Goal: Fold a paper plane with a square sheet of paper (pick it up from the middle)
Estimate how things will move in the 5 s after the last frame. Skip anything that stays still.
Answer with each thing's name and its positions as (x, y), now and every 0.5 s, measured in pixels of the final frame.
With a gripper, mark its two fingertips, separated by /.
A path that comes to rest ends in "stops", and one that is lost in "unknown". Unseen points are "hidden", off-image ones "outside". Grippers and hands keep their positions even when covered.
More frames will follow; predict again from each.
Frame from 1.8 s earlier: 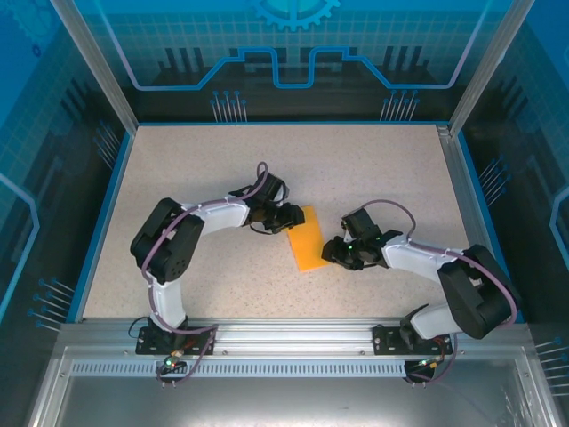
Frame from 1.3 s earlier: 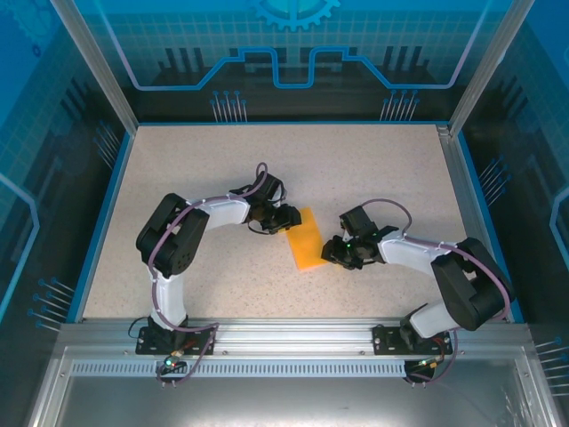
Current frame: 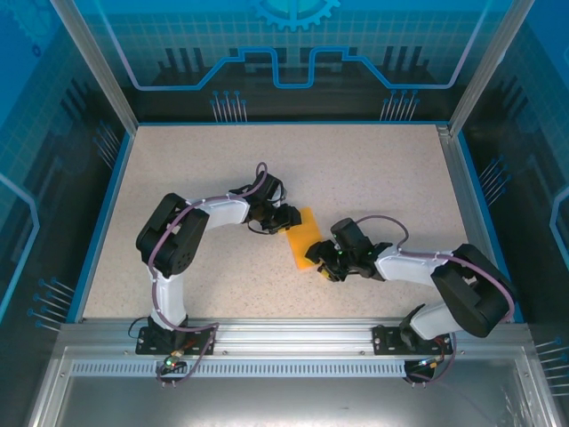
robot's left gripper: (288, 229)/(299, 225) (289, 229)/(299, 225) (289, 229)/(300, 225) (289, 229)/(300, 226) (291, 228)/(301, 225) (291, 227)/(302, 225) (298, 218)/(309, 216) (293, 227)/(307, 228) (307, 254)/(322, 269) (309, 250)/(322, 265) (316, 253)/(316, 253)
robot's right gripper: (307, 258)/(318, 269) (316, 242)/(326, 252) (312, 240)/(320, 247) (313, 239)/(323, 246) (317, 244)/(327, 250) (319, 240)/(327, 245) (318, 250)/(320, 252) (316, 242)/(319, 245) (317, 239)/(318, 240) (318, 239)/(320, 241) (321, 238)/(324, 241)

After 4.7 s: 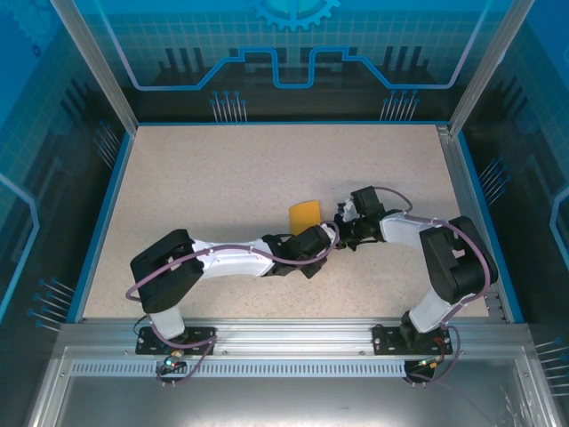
robot's left gripper: (313, 251)/(319, 258) (314, 251)/(314, 251) (311, 248)/(311, 248) (314, 239)/(314, 240) (304, 255)/(305, 256) (301, 251)/(303, 252) (302, 254)/(303, 255) (297, 248)/(299, 248) (294, 247)/(296, 247) stops
robot's right gripper: (319, 239)/(321, 240) (325, 233)/(332, 239) (323, 221)/(328, 225) (316, 217)/(320, 220) (309, 213)/(312, 215) (302, 227)/(305, 229) (307, 226)/(311, 228) stops

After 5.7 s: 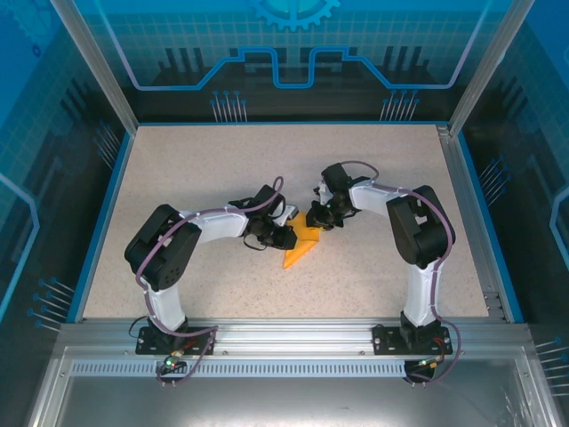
robot's right gripper: (309, 227)/(312, 228) (309, 227)/(312, 228) (308, 228)/(312, 228) (308, 227)/(312, 228) (307, 227)/(312, 228) (309, 227)/(313, 228) (310, 228)/(313, 228) (309, 227)/(313, 228) (323, 223)/(323, 223) (290, 264)/(290, 264) (285, 263)/(285, 263)

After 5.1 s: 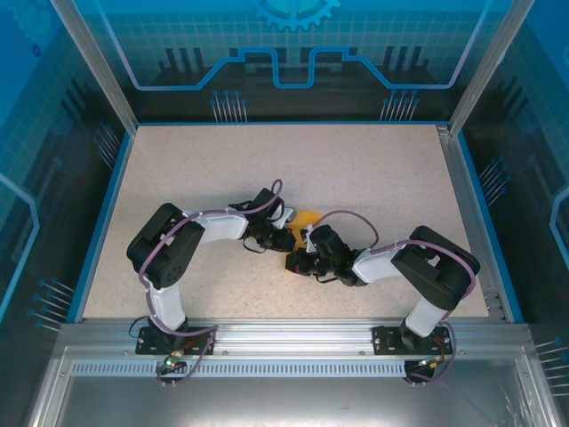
robot's right gripper: (285, 263)/(285, 263) (284, 265)/(284, 265) (288, 257)/(288, 257) (290, 259)/(290, 259) (299, 247)/(299, 247) (301, 251)/(301, 251) (308, 241)/(308, 241) (309, 244)/(309, 244) (314, 237)/(314, 237) (317, 240)/(317, 240) (309, 235)/(309, 235)

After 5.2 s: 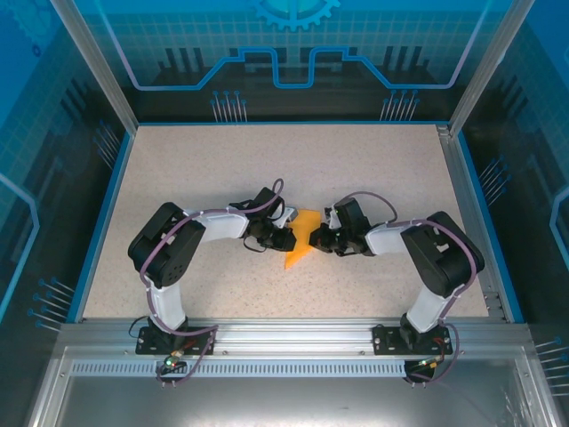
robot's left gripper: (291, 248)/(293, 248) (283, 239)/(293, 241) (299, 246)/(304, 246) (298, 258)/(303, 257) (292, 261)/(296, 260) (291, 256)/(295, 255) (293, 263)/(297, 262) (290, 265)/(293, 264) (285, 269)/(289, 268) (284, 262)/(288, 261) (291, 256)/(295, 255)

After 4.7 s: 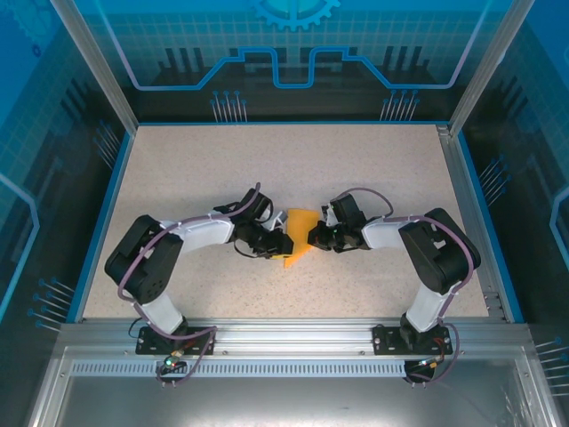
robot's left gripper: (288, 256)/(293, 254) (288, 256)/(291, 256) (288, 256)/(291, 256) (288, 256)/(290, 256) (288, 256)/(290, 256) (288, 256)/(290, 256) (288, 256)/(291, 256) (285, 250)/(292, 249) (291, 235)/(298, 234) (293, 231)/(301, 230) (295, 242)/(300, 241)
robot's right gripper: (309, 242)/(309, 242) (310, 240)/(311, 241) (301, 245)/(301, 245) (301, 249)/(301, 249) (299, 241)/(299, 241) (308, 240)/(308, 240) (328, 226)/(330, 227) (343, 216)/(369, 224) (328, 230)/(349, 238) (314, 233)/(330, 240) (310, 232)/(324, 240)

